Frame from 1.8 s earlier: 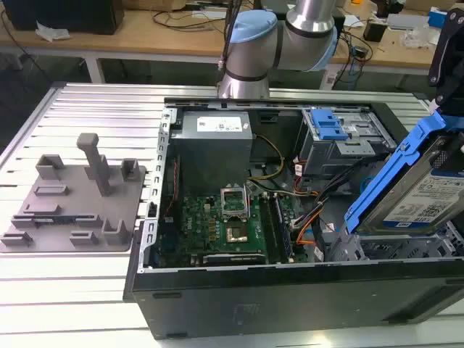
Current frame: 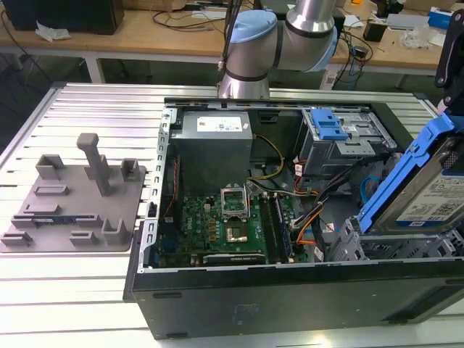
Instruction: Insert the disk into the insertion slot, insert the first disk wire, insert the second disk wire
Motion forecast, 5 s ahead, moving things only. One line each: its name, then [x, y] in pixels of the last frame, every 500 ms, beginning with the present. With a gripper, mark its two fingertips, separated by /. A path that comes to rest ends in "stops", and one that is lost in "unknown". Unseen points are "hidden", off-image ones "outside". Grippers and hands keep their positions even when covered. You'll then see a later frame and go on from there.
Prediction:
hard disk in blue caddy: [443, 179] [443, 174] [444, 169] [442, 163] [439, 156] [442, 155] [443, 155] [443, 156] [442, 158] stops
gripper: [438, 143]/[455, 164] [436, 135]/[451, 156] [436, 134]/[450, 155] [430, 126]/[444, 146] [428, 123]/[442, 142] [432, 122]/[446, 140] [431, 122]/[446, 141] [431, 123]/[446, 141] [431, 125]/[446, 143] stops

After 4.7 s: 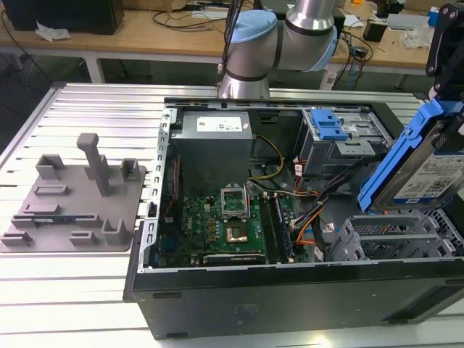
hard disk in blue caddy: [442, 159] [441, 161] [441, 162] [440, 163] [440, 164] [439, 165] [438, 168] [436, 171] [433, 176] [430, 180] [427, 185]
gripper: [430, 127]/[445, 145] [429, 128]/[444, 147] [428, 130]/[443, 148] [428, 131]/[442, 149] [427, 132]/[442, 150] [426, 134]/[441, 152] [426, 136]/[441, 155] [427, 139]/[441, 158] [426, 143]/[441, 162] [425, 146]/[439, 166] [422, 151]/[436, 171]

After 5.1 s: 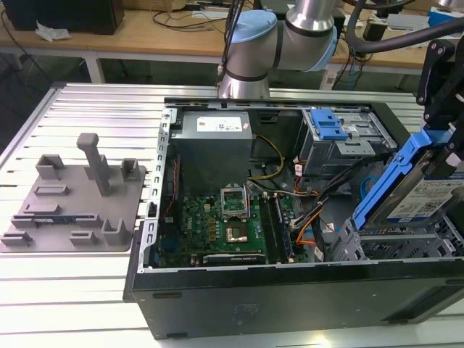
hard disk in blue caddy: [426, 186] [423, 190] [419, 194] [416, 199] [412, 204] [408, 210] [403, 217] [396, 225] [389, 233] [382, 241] [377, 248]
gripper: [422, 152]/[435, 171] [419, 156]/[433, 175] [418, 159]/[431, 179] [414, 166]/[427, 185] [409, 174]/[421, 193] [403, 181]/[415, 200] [401, 180]/[416, 205] stops

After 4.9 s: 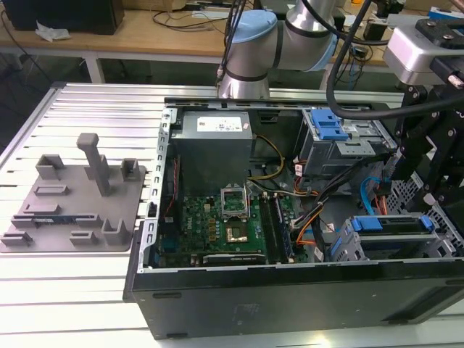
gripper: [400, 177]/[417, 206] [392, 164]/[408, 190] [393, 168]/[411, 190] [398, 174]/[419, 193] [396, 172]/[414, 192] [390, 174]/[405, 192] [383, 161]/[397, 177] [389, 156]/[403, 171] [402, 157]/[417, 171] [399, 160]/[411, 173] [397, 155]/[410, 164]

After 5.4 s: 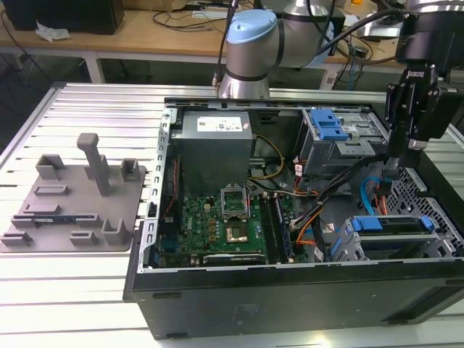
gripper: [395, 156]/[408, 164] [395, 156]/[408, 164] [396, 158]/[411, 165] [393, 162]/[408, 169] [393, 164]/[407, 171] [393, 166]/[408, 172] [394, 167]/[407, 172] [390, 166]/[401, 170] [390, 168]/[401, 172] [391, 170]/[402, 173] [393, 172]/[399, 174]

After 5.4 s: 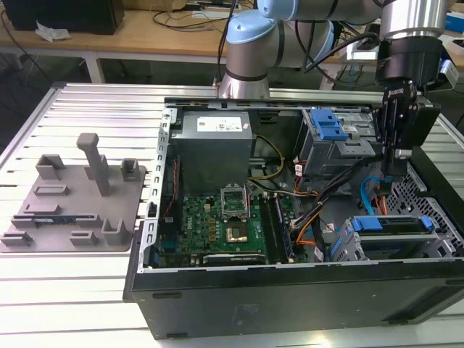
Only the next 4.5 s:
gripper: [393, 172]/[399, 174] [392, 173]/[397, 175] [391, 173]/[397, 175] [393, 173]/[395, 174] [393, 173]/[395, 174] [396, 172]/[398, 173] [396, 174]/[399, 175] [399, 177]/[402, 179] [407, 189]/[409, 191] [408, 195]/[410, 197]

